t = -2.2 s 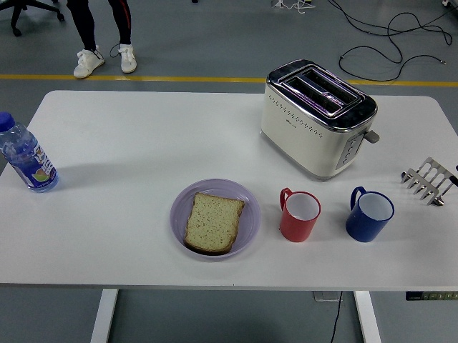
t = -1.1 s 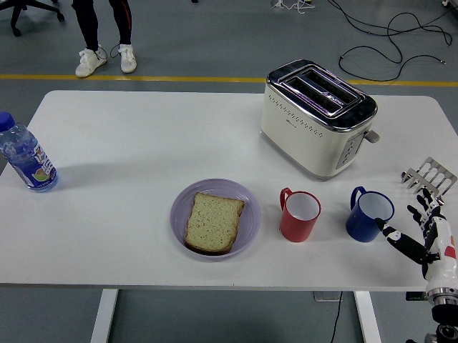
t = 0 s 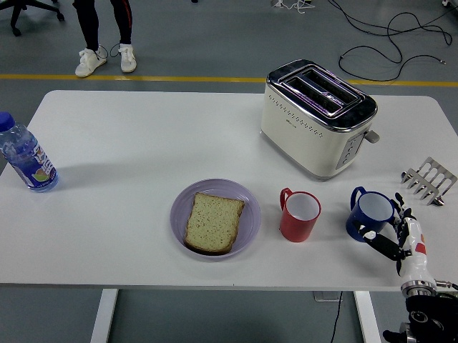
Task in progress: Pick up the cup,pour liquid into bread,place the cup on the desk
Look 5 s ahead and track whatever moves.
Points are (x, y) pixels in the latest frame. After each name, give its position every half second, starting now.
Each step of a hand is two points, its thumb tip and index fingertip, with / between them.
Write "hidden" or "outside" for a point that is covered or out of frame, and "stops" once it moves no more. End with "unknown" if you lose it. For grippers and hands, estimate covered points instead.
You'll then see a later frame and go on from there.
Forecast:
blue mug: (369, 215) (369, 215) (370, 215) (370, 215) (372, 214) (379, 206) (384, 184) (377, 168) (361, 162) (336, 147) (290, 127)
black and white robot hand: (355, 222)/(397, 194) (348, 217)/(390, 191) (346, 216)/(388, 191) (347, 213)/(390, 189) (351, 212)/(385, 195) (362, 202)/(396, 189) (368, 180)/(404, 168) (360, 164)/(397, 150) (342, 160)/(379, 141) (315, 148)/(350, 120) (270, 140)/(300, 101)

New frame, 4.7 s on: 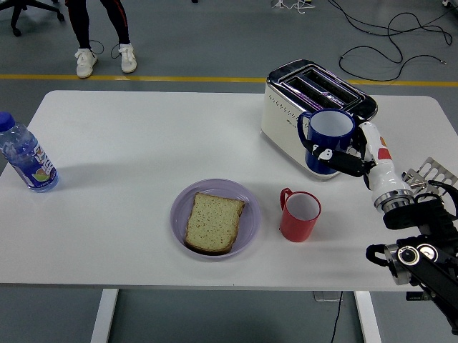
blue mug: (328, 141) (275, 126) (241, 146) (236, 149) (240, 149) (254, 136) (300, 120) (374, 106) (416, 113) (427, 128) (421, 149)
black and white robot hand: (305, 143)/(339, 112) (256, 142)/(281, 100) (236, 166)/(231, 122) (235, 166)/(218, 134) (239, 166)/(222, 134) (243, 156)/(252, 111) (282, 127)/(314, 90) (362, 100)/(396, 81) (408, 104)/(442, 90) (418, 121)/(452, 106) (409, 146)/(445, 129)

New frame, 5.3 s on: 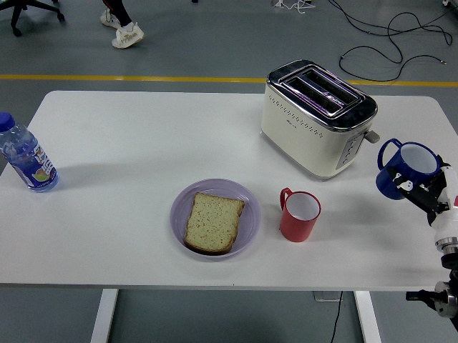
blue mug: (406, 170) (398, 190) (390, 204) (383, 209) (377, 210) (375, 211) (377, 212) (378, 215) stops
black and white robot hand: (389, 169)/(427, 152) (380, 189)/(416, 172) (371, 204)/(407, 186) (364, 210)/(398, 190) (358, 210)/(392, 190) (356, 212)/(389, 191) (358, 212)/(391, 191) (358, 215)/(388, 191) (360, 217)/(388, 189) (361, 219)/(394, 186) (362, 219)/(398, 181)

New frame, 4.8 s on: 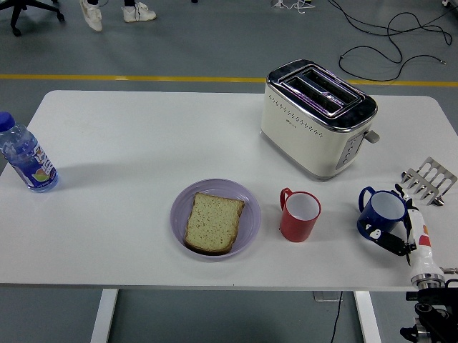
black and white robot hand: (361, 223)/(396, 185) (363, 212)/(400, 174) (362, 199)/(402, 154) (365, 174)/(412, 125) (392, 134)/(432, 96) (420, 118)/(453, 94) outside outside outside outside outside

